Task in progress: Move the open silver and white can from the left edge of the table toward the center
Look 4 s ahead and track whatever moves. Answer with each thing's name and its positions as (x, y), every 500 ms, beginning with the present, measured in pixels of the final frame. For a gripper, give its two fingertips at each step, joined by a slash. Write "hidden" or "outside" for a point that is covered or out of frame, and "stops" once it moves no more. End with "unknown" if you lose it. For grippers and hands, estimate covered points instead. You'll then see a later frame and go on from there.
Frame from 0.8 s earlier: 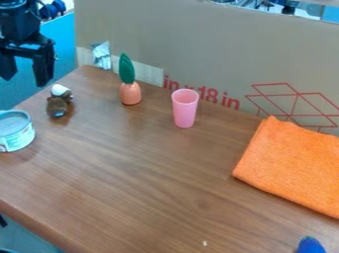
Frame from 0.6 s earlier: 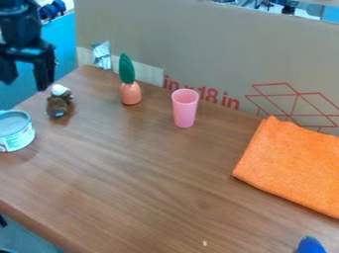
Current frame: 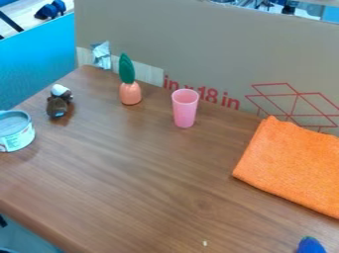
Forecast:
open silver and white can: (13, 131) (13, 131) (13, 131) (13, 131) (13, 131) (13, 131) (23, 137) (77, 155) (116, 175)
black robot gripper: outside outside outside outside (0, 115)/(1, 125) (0, 121)/(5, 130) (1, 130)/(23, 139) (55, 148)/(79, 159) (93, 168)/(118, 180)

